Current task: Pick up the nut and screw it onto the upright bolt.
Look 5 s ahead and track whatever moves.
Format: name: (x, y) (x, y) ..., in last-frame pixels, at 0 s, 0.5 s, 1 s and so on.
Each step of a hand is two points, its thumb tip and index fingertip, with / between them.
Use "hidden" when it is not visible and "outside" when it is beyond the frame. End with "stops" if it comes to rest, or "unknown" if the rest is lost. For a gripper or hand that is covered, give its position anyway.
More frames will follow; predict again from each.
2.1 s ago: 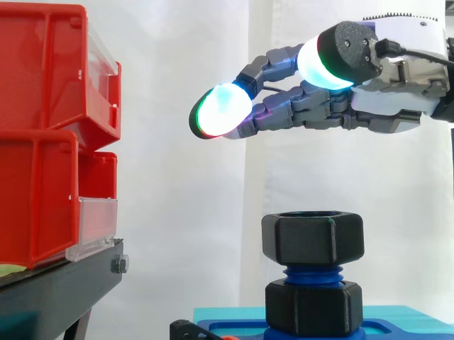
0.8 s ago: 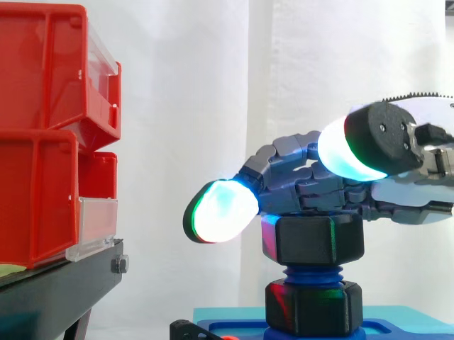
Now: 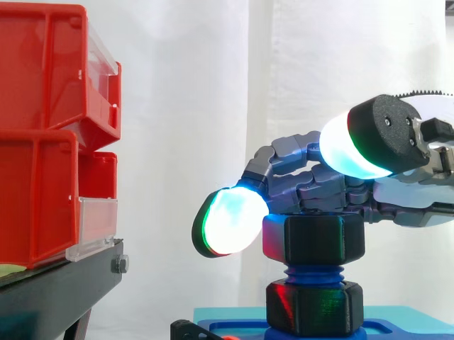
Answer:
five-fingered robot hand: (323, 144)/(213, 249) (325, 150)/(220, 253) (323, 153)/(236, 256) (329, 157)/(267, 258) (338, 161)/(314, 263) (333, 140)/(312, 243) (306, 91)/(267, 198) (276, 48)/(192, 161) (284, 94)/(173, 209) (299, 122)/(180, 249) (310, 144)/(200, 280)

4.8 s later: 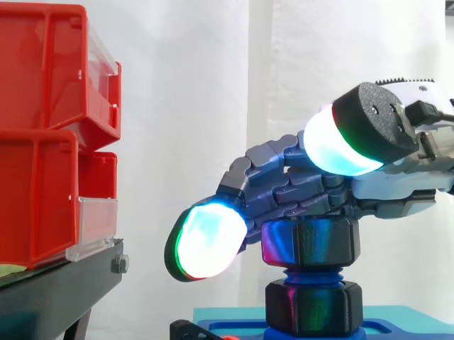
black hexagonal nut: (311, 242) (311, 242) (312, 242) (314, 243) (317, 243) (316, 244) (317, 243) (320, 242) (316, 242) (314, 246) (314, 246)
five-fingered robot hand: (308, 139)/(191, 273) (314, 152)/(215, 291) (310, 152)/(217, 289) (306, 137)/(226, 273) (302, 126)/(235, 259) (311, 113)/(256, 237) (327, 116)/(275, 225) (350, 144)/(279, 231) (368, 150)/(293, 234) (390, 161)/(384, 243) (395, 131)/(392, 210)

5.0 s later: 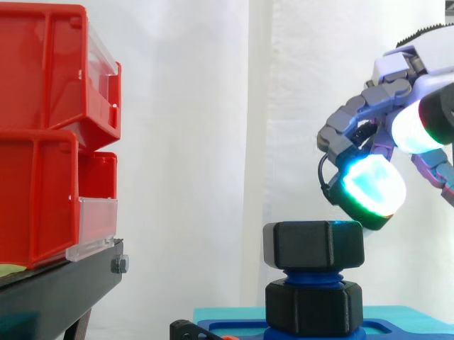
five-fingered robot hand: (395, 131)/(392, 210) (300, 4)/(254, 108) (297, 33)/(226, 131) (293, 62)/(199, 154) (295, 110)/(174, 182) (307, 124)/(171, 193) (320, 155)/(184, 221) (326, 162)/(199, 237) (328, 161)/(214, 247) (335, 167)/(223, 256) (341, 177)/(236, 260)

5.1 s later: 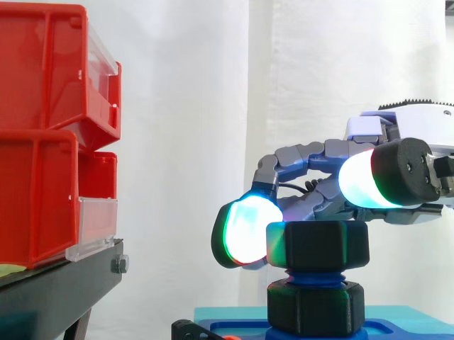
five-fingered robot hand: (343, 179)/(239, 260) (352, 168)/(276, 250) (361, 156)/(314, 240) (355, 136)/(307, 219) (326, 102)/(235, 184) (309, 89)/(179, 170) (334, 153)/(191, 235) (347, 181)/(205, 265) (354, 199)/(219, 279) (357, 209)/(233, 288) (355, 205)/(252, 286)

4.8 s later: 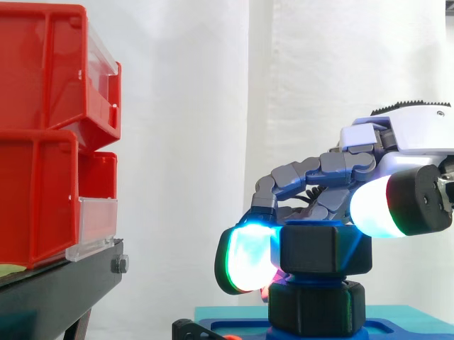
black hexagonal nut: (321, 249) (317, 251) (315, 252) (315, 254) stops
five-fingered robot hand: (354, 208)/(241, 288) (356, 200)/(269, 283) (356, 182)/(283, 266) (346, 120)/(246, 195) (336, 58)/(208, 124) (348, 92)/(206, 156) (365, 149)/(212, 213) (355, 169)/(208, 230) (348, 179)/(207, 240) (346, 177)/(212, 245) (348, 184)/(217, 254)

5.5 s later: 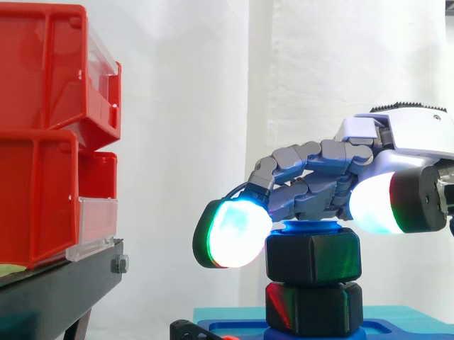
five-fingered robot hand: (353, 203)/(222, 263) (352, 188)/(242, 265) (359, 189)/(286, 267) (352, 160)/(272, 236) (342, 124)/(242, 198) (341, 120)/(227, 196) (347, 137)/(221, 217) (360, 164)/(226, 241) (362, 178)/(227, 252) (359, 193)/(223, 263) (357, 203)/(220, 272)

